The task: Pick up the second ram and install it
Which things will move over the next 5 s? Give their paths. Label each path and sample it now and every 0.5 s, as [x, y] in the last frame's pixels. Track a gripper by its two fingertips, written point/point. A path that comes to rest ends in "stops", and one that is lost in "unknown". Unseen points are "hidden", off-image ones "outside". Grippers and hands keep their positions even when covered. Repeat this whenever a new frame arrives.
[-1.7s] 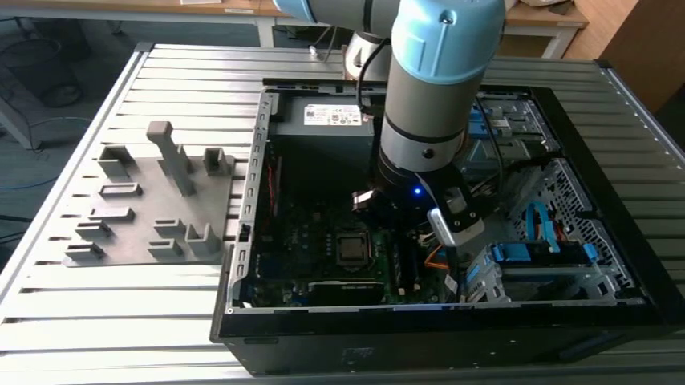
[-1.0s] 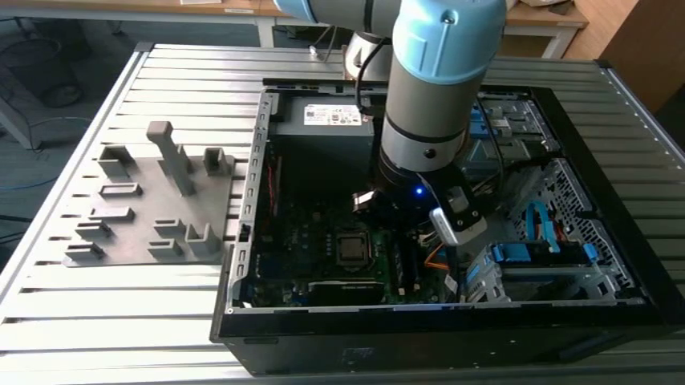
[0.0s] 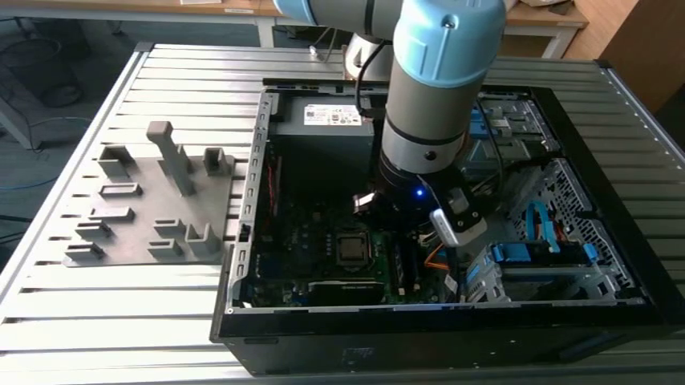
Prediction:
gripper: [396, 239]/[394, 239] [396, 240]/[393, 240] [396, 241]/[393, 241] [396, 241]/[393, 241] [399, 238]/[392, 238] [401, 229]/[395, 229] [401, 219]/[401, 219] stops

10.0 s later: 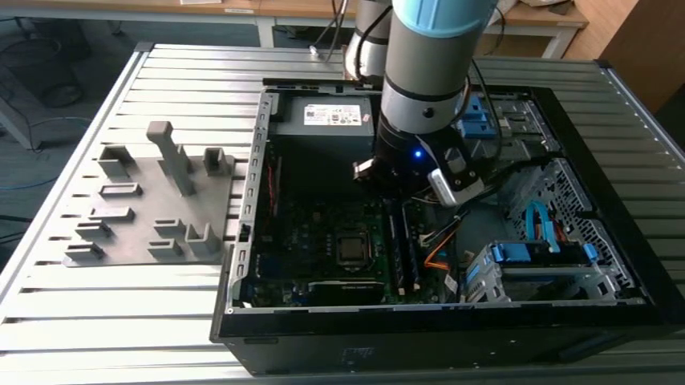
gripper: [394, 209]/[394, 209] [396, 220]/[396, 220] [398, 232]/[397, 232] [399, 246]/[399, 246] [401, 259]/[400, 259] [400, 262]/[400, 262] [400, 264]/[399, 264] [399, 265]/[399, 265] [401, 261]/[401, 261] [400, 251]/[400, 251] [398, 239]/[398, 239]

